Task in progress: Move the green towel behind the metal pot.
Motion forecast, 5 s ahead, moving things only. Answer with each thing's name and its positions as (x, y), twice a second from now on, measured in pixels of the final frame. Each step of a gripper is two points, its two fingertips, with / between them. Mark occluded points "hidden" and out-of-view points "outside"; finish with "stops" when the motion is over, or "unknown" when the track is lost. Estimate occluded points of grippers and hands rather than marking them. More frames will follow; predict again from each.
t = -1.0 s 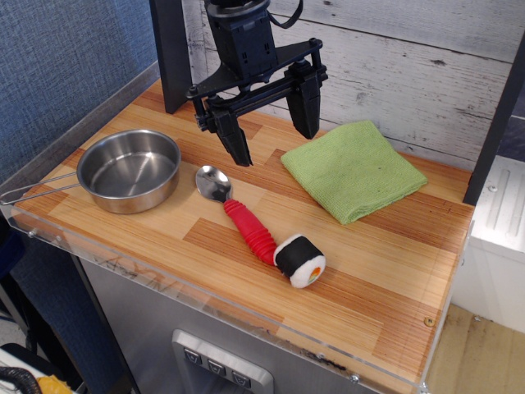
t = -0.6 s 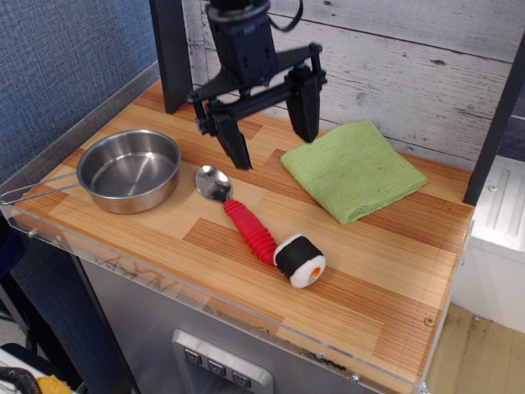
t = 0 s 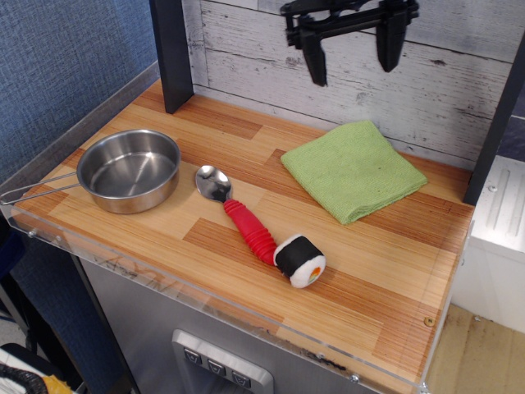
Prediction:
green towel: (354, 171) (354, 171) (354, 171) (354, 171) (354, 171) (346, 171) (311, 173) (278, 168) (245, 158) (214, 147) (193, 137)
metal pot: (126, 172) (126, 172) (126, 172) (126, 172) (126, 172) (126, 172) (126, 172) (126, 172) (126, 172) (122, 174) (116, 179)
black robot gripper: (322, 85)/(389, 71) (326, 102)/(392, 99) (330, 134)/(392, 136) (339, 155)/(399, 160) (341, 175)/(398, 182) (334, 175)/(390, 182) (299, 177)/(355, 180) (266, 172)/(320, 172) (234, 163)/(286, 159) (199, 153)/(249, 148) (179, 144)/(229, 139)

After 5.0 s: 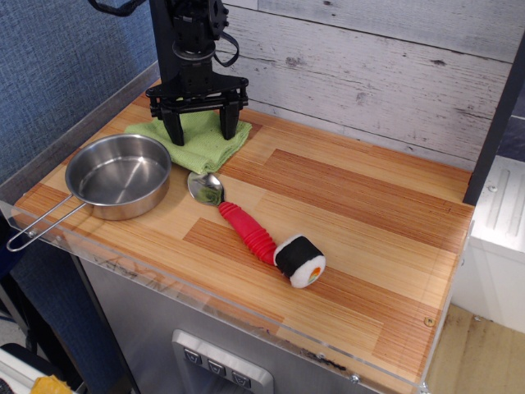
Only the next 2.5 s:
black robot gripper: (179, 144)/(229, 139) (181, 144)/(231, 138) (187, 126)/(240, 118) (191, 86)/(248, 78) (200, 57)/(258, 50) (201, 57)/(258, 49)

